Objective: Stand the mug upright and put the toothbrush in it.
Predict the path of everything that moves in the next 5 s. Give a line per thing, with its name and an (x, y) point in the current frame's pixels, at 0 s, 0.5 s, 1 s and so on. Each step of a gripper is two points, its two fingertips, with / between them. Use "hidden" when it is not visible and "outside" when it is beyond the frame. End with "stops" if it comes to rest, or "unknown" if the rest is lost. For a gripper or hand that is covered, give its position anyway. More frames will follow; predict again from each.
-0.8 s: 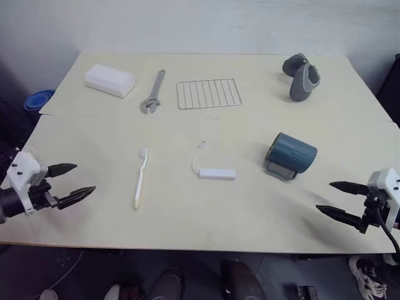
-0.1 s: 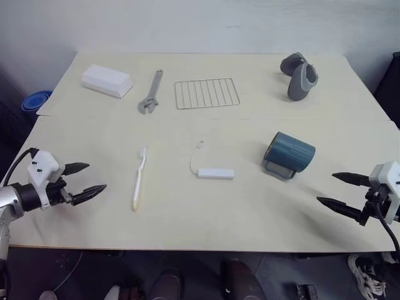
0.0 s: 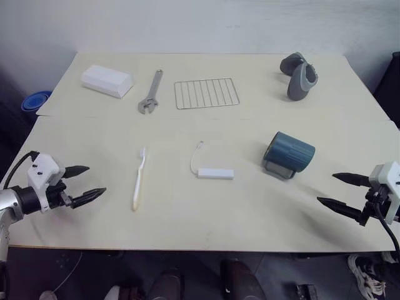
white USB hub with cable: (214, 172) (219, 172) (219, 172) (218, 172) (251, 158) (292, 140) (333, 122) (366, 176) (373, 200) stops
blue mug: (289, 155) (296, 157) (296, 157) (297, 156) stops
left gripper: (90, 168)/(107, 189) (86, 168)/(104, 189) (109, 164)/(117, 192) (132, 159)/(129, 196) (143, 156)/(139, 191) (158, 150)/(154, 185) (174, 144)/(169, 179) (191, 141)/(184, 177) (195, 140)/(188, 177) stops
right gripper: (332, 175)/(317, 198) (335, 177)/(319, 199) (276, 169)/(264, 194) (216, 161)/(209, 188) (249, 147)/(240, 169) (292, 132)/(281, 149) (336, 116)/(321, 129) (362, 170)/(353, 175) (349, 177)/(341, 178) (300, 172)/(292, 181) (277, 166)/(273, 172)

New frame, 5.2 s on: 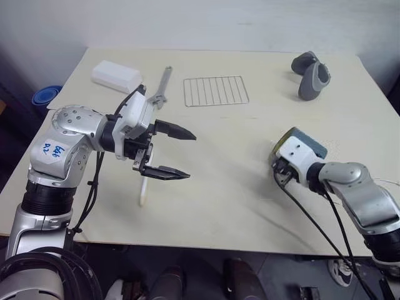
white USB hub with cable: (373, 202) (366, 193) (366, 193) (366, 193) (372, 196) (379, 204) (381, 206) (381, 206) (381, 206) (380, 206) (377, 204)
blue mug: (298, 153) (221, 139) (201, 141) (204, 147) (209, 147) (217, 148) stops
white toothbrush: (146, 175) (136, 178) (136, 178) (136, 178) (141, 177) (147, 175) (149, 174) (157, 139) (219, 74) (239, 98) (230, 132)
left gripper: (196, 138)/(191, 176) (157, 120)/(162, 151) (136, 134)/(144, 164) (143, 134)/(151, 163) (126, 156)/(145, 172) (151, 165)/(165, 172) (155, 164)/(156, 167) (160, 133)/(160, 136) (223, 73)/(223, 76) (227, 88)/(233, 96) (177, 90)/(186, 109)
right gripper: (275, 163)/(273, 166) (208, 142)/(201, 145) (189, 144)/(181, 146) (199, 169)/(188, 185) (254, 163)/(241, 191) (272, 146)/(264, 184) (283, 142)/(270, 179) (297, 142)/(279, 178) (304, 142)/(283, 175) (310, 142)/(287, 174) (317, 144)/(296, 175)

